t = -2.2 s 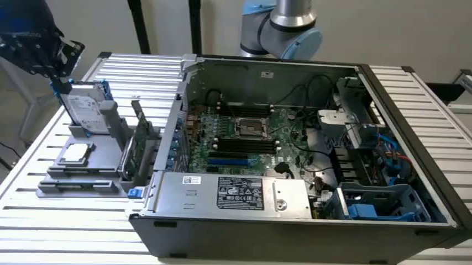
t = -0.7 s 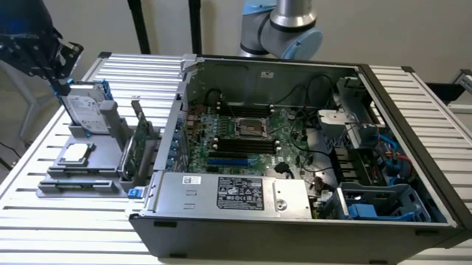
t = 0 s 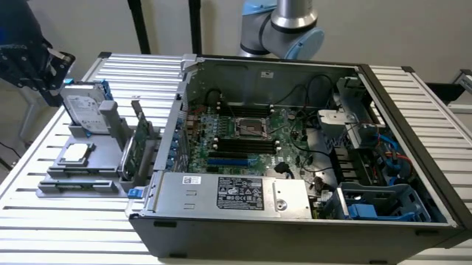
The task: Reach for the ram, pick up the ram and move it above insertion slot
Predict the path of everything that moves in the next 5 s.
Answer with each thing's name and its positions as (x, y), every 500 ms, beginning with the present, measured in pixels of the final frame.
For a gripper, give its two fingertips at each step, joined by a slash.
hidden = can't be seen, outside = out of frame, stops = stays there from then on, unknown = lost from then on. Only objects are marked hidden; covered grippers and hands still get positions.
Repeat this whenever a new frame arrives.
gripper: (59, 103)/(59, 103) (53, 113)/(53, 113) (48, 124)/(47, 124) (44, 135)/(43, 135) stops

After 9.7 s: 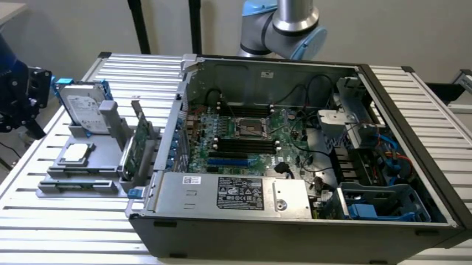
gripper: (40, 136)/(39, 137) (41, 136)/(40, 137) (42, 136)/(42, 137) (44, 136)/(44, 137) (45, 137)/(44, 137) (45, 137)/(45, 138) (45, 138)/(45, 138) (46, 138)/(46, 138) (47, 136)/(45, 140) (49, 132)/(43, 145) (52, 133)/(44, 149)

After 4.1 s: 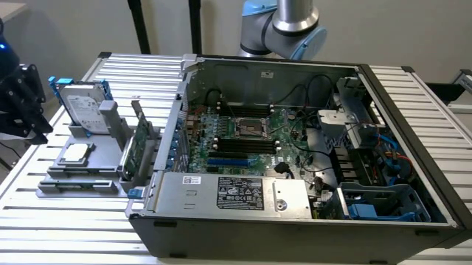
gripper: (47, 135)/(45, 141) (49, 132)/(43, 145) (53, 134)/(45, 150) (56, 137)/(47, 153) (58, 141)/(50, 157) (60, 144)/(53, 160) (62, 148)/(55, 163) (62, 151)/(55, 166) (63, 154)/(56, 169) (65, 157)/(58, 172) (67, 160)/(60, 175)

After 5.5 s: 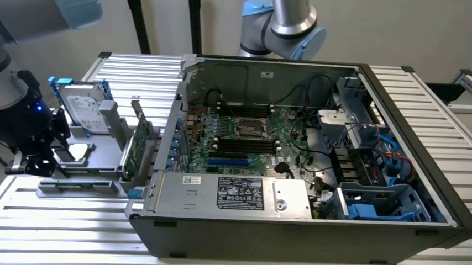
gripper: (69, 163)/(63, 178) (71, 165)/(65, 181) (73, 168)/(67, 183) (75, 171)/(69, 186) (77, 174)/(71, 189) (80, 176)/(74, 191) (81, 177)/(75, 192) (81, 178)/(76, 193) (82, 179)/(77, 194) (81, 183)/(79, 189) (80, 186)/(80, 187)

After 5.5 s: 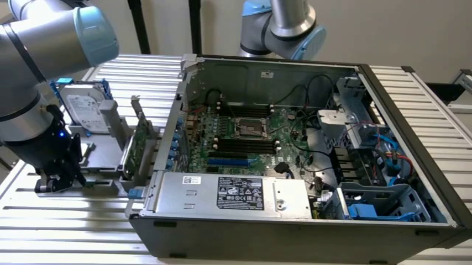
green RAM stick: (77, 185) (74, 181) (70, 175) (66, 168) (62, 162) (63, 155) (65, 147) (68, 139) (73, 129) (81, 120) (94, 114)
gripper: (80, 186)/(80, 187) (78, 183)/(78, 185) (74, 177)/(74, 179) (70, 171)/(69, 172) (67, 164)/(66, 165) (66, 156)/(65, 158) (70, 148)/(69, 150) (75, 139)/(74, 141) (83, 130)/(83, 131) (93, 119)/(92, 121) (105, 111)/(105, 113)

